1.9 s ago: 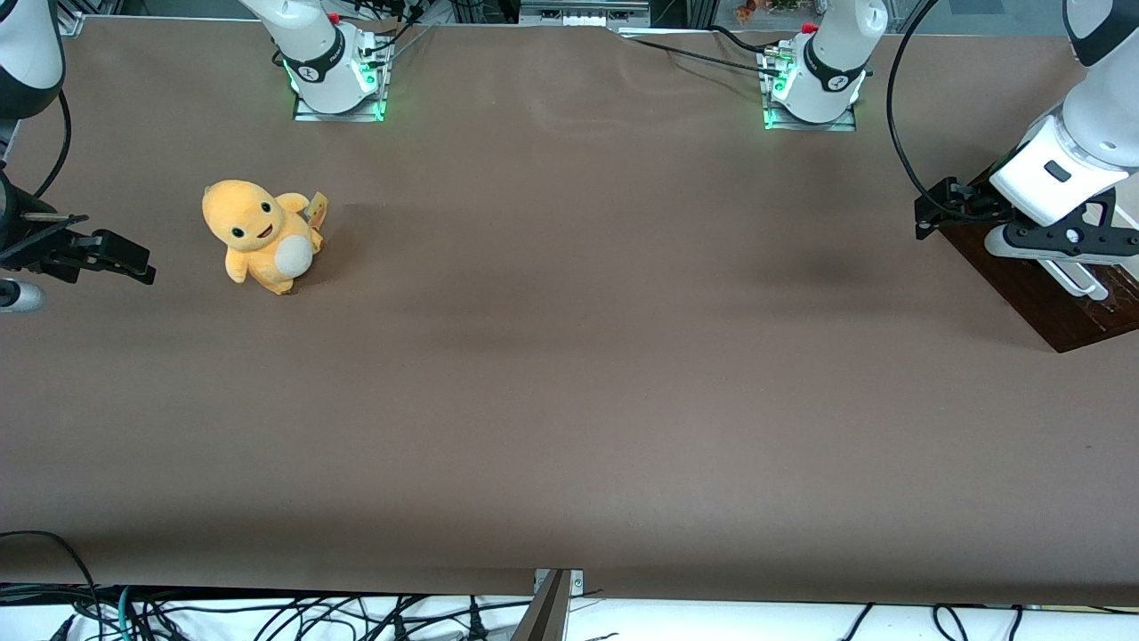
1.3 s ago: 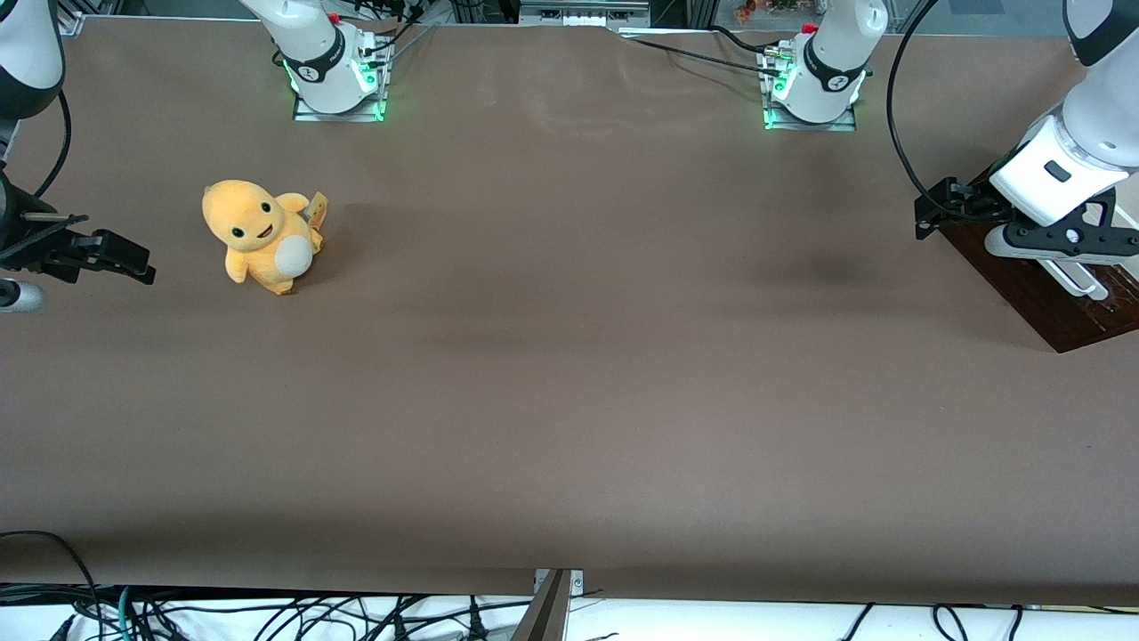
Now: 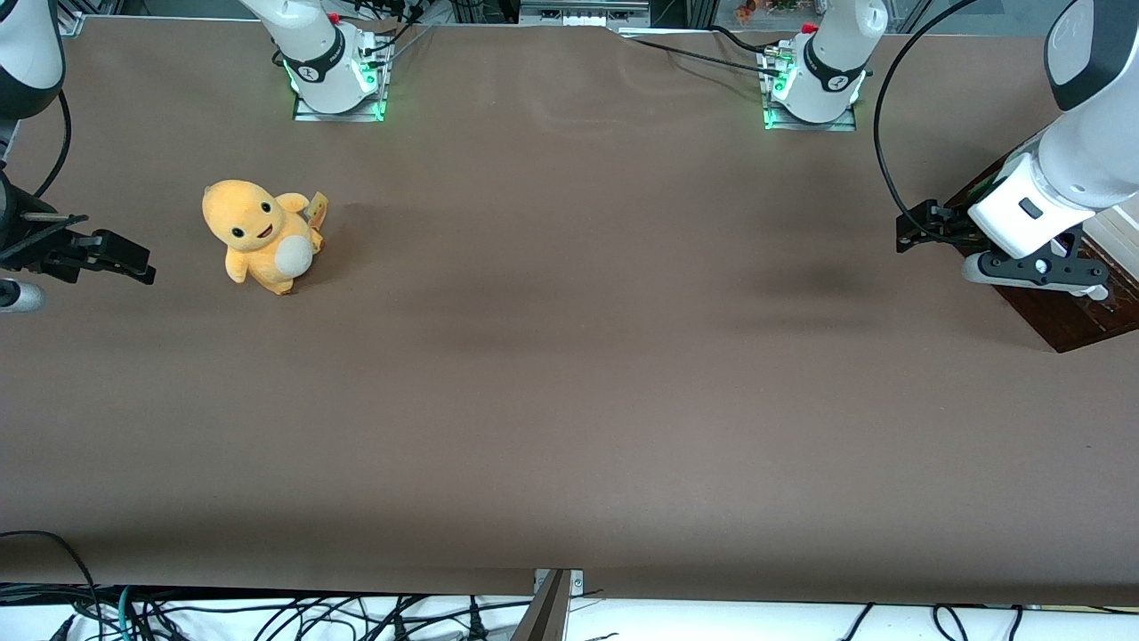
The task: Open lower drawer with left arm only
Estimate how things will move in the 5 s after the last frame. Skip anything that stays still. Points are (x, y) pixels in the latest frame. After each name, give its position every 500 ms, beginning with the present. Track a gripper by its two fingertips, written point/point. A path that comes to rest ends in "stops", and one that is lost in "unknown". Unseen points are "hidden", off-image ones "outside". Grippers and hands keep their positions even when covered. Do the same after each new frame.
gripper: (899, 246)/(966, 252) (915, 229)/(982, 233) (964, 245)/(1039, 243) (938, 253)/(1005, 237) (950, 253)/(1011, 237) (971, 262)/(1017, 244) (1006, 255)/(1048, 234) (1023, 252)/(1047, 240) (1037, 250)/(1050, 244) stops

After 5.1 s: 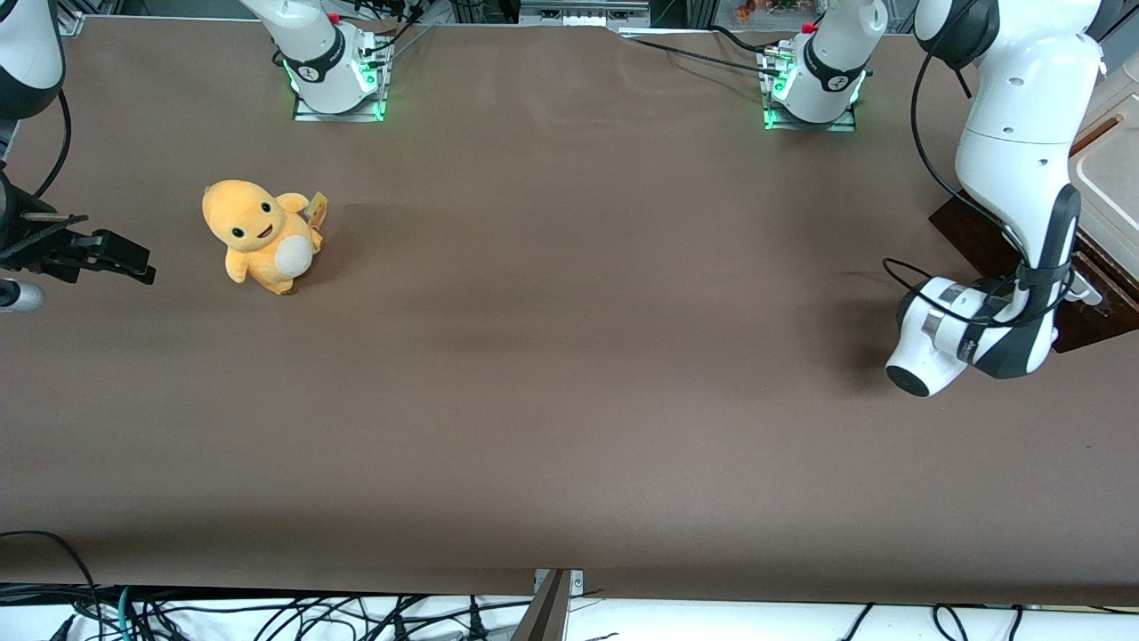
dark wooden lower drawer with white handle: (1084, 246) (1076, 250) (1069, 255) (1061, 260) (1059, 261) stops
gripper: (1033, 255)/(1041, 250) (1018, 263)/(1026, 259) (1014, 266)/(1022, 262) (1004, 273)/(1012, 269) (1002, 276)/(1010, 272) (995, 282)/(1003, 278) (991, 284)/(1009, 276) (976, 292)/(1018, 274) (966, 293)/(1019, 279) (931, 282)/(1000, 270) (894, 274)/(961, 265)

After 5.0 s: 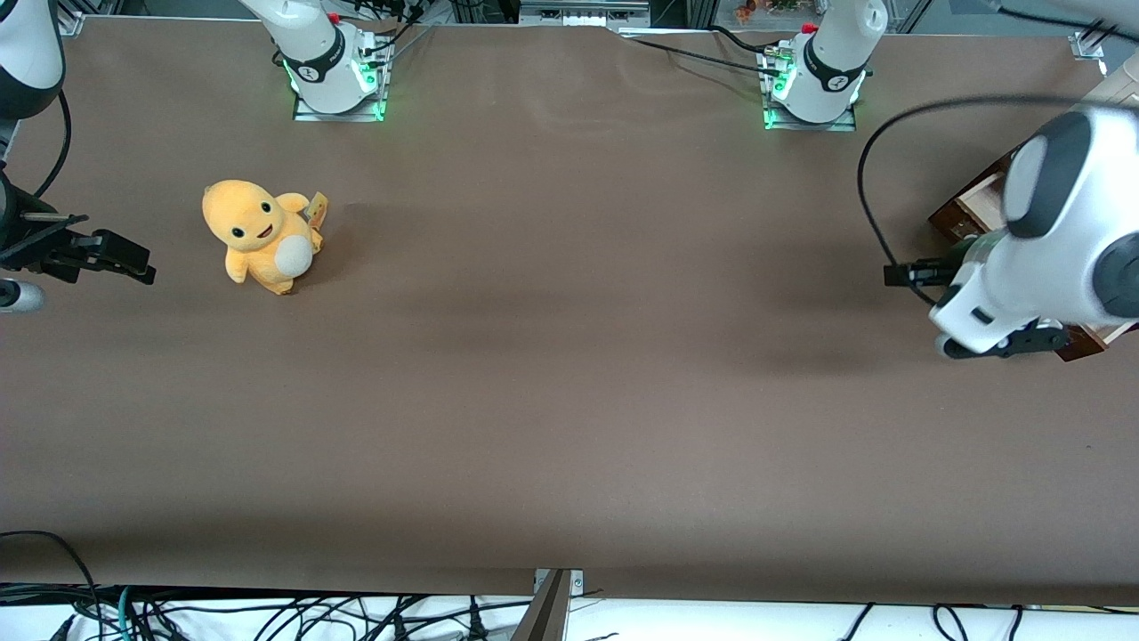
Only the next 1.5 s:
gripper: (894, 272)/(961, 264) (913, 223)/(985, 228) (894, 230)/(962, 234) (898, 231)/(966, 231)

